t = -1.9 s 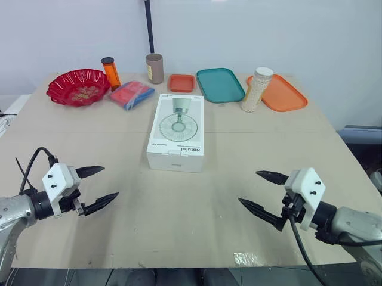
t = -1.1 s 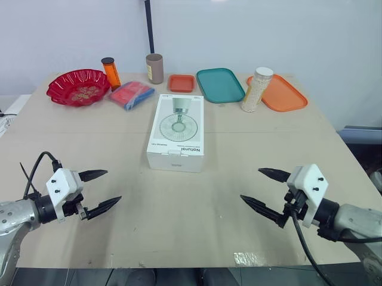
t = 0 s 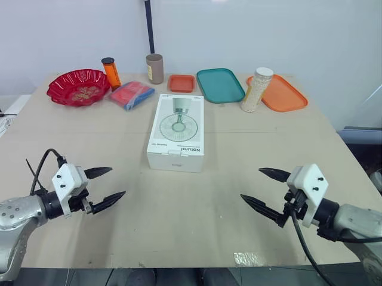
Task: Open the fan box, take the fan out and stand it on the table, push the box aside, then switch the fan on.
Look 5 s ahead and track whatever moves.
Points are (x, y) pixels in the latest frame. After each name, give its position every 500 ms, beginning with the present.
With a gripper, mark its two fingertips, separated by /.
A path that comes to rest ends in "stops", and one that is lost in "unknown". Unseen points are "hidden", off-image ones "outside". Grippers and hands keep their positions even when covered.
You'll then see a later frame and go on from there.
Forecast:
white cardboard fan box: (177, 133) (177, 133) (177, 133) (177, 133) (178, 132) (179, 132) (179, 132) (179, 132) (178, 134) (178, 141) (178, 141)
left gripper: (113, 169)/(126, 191) (145, 138)/(146, 140) (163, 135)/(164, 136) (165, 136)/(166, 138) (167, 136)/(168, 138) (168, 136)/(170, 138) (170, 137)/(171, 139) (171, 137)/(173, 139) (171, 137)/(172, 139) (169, 137)/(170, 139) (166, 136)/(167, 138)
right gripper: (258, 169)/(240, 194) (251, 165)/(233, 191) (229, 150)/(211, 175) (199, 130)/(181, 155) (193, 133)/(177, 156) (199, 127)/(182, 150) (204, 122)/(186, 143) (210, 131)/(193, 155) (198, 159)/(187, 186) (202, 173)/(192, 200) (209, 176)/(198, 201)

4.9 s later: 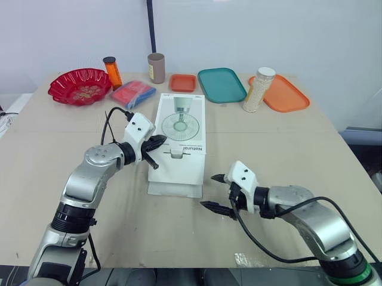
left gripper: (166, 136)/(167, 138) (167, 136)/(168, 138) (131, 106)/(133, 107) (141, 112)/(143, 113) (152, 118)/(154, 120) (163, 127)/(164, 129) (172, 137)/(174, 139) (174, 137)/(175, 138) stops
right gripper: (211, 178)/(200, 203) (201, 171)/(189, 195) (199, 166)/(187, 192) (201, 155)/(186, 177) (202, 143)/(186, 163) (202, 135)/(184, 154) (192, 140)/(178, 160) (178, 164)/(175, 169) (192, 172)/(191, 174) (197, 172)/(196, 173) (198, 169)/(197, 171)

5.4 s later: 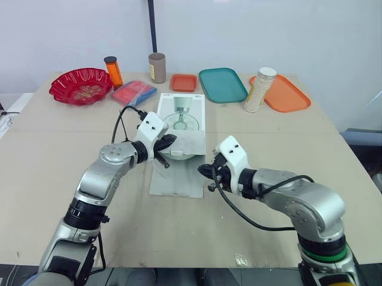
left gripper: (176, 136)/(177, 138) (178, 136)/(179, 137) (178, 135)/(179, 137) (170, 127)/(171, 129) (152, 133)/(153, 135) (154, 145)/(155, 147) (165, 152)/(166, 154) (163, 158)/(164, 160) (153, 158)/(154, 160) (149, 152)/(150, 154) (150, 146)/(151, 148)
right gripper: (199, 167)/(198, 169) (209, 167)/(208, 169) (204, 162)/(203, 163) (205, 161)/(204, 162) (197, 156)/(196, 157) (190, 144)/(188, 146) (187, 137)/(186, 139) stops

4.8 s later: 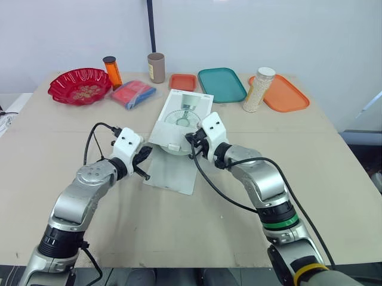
left gripper: (151, 147)/(152, 149) (147, 144)/(149, 146) (157, 166)/(159, 167) (164, 165)/(166, 166) (171, 163)/(172, 160) (170, 164)/(174, 155) (171, 162)/(174, 150) (173, 158)/(175, 146) (175, 154)/(177, 141) (176, 150)/(178, 140) (174, 148)/(175, 142)

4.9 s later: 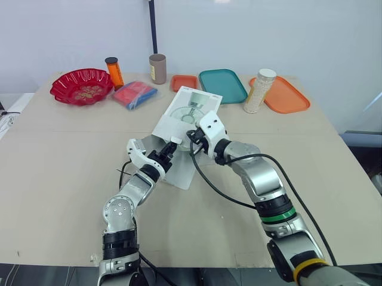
mint green desk fan: (186, 127) (183, 132) (179, 140) (177, 146) (176, 150) (175, 150) (175, 150) (175, 150) (176, 150) (176, 150) (171, 162)
left gripper: (175, 147)/(176, 141) (171, 152)/(173, 147) (166, 162)/(167, 157) (164, 172)/(165, 167) (164, 178)/(166, 173) (154, 197)/(156, 194) (124, 173)/(125, 170) (148, 166)/(152, 156) (153, 163)/(157, 153) (153, 160)/(156, 153) (149, 174)/(152, 167)

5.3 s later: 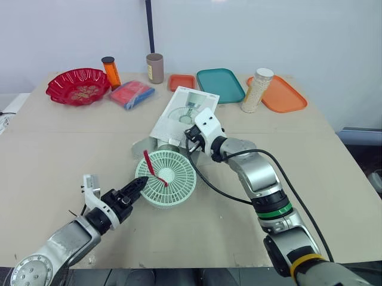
mint green desk fan: (168, 169) (164, 178) (162, 181) stops
left gripper: (147, 183)/(149, 176) (142, 192)/(144, 186) (141, 195)/(143, 190) (140, 197)/(143, 191) (133, 198)/(137, 189) (120, 197)/(127, 189) (94, 192)/(113, 195) (98, 186)/(116, 198) (107, 177)/(121, 197) (107, 176)/(118, 200) (112, 169)/(118, 198)
right gripper: (186, 130)/(184, 132) (186, 130)/(184, 132) (185, 131)/(184, 133) (185, 131)/(184, 133) (185, 131)/(184, 133) (184, 131)/(183, 133) (185, 126)/(181, 133) (201, 115)/(188, 141) (229, 136)/(230, 171) (226, 147)/(232, 183) (223, 153)/(228, 187)

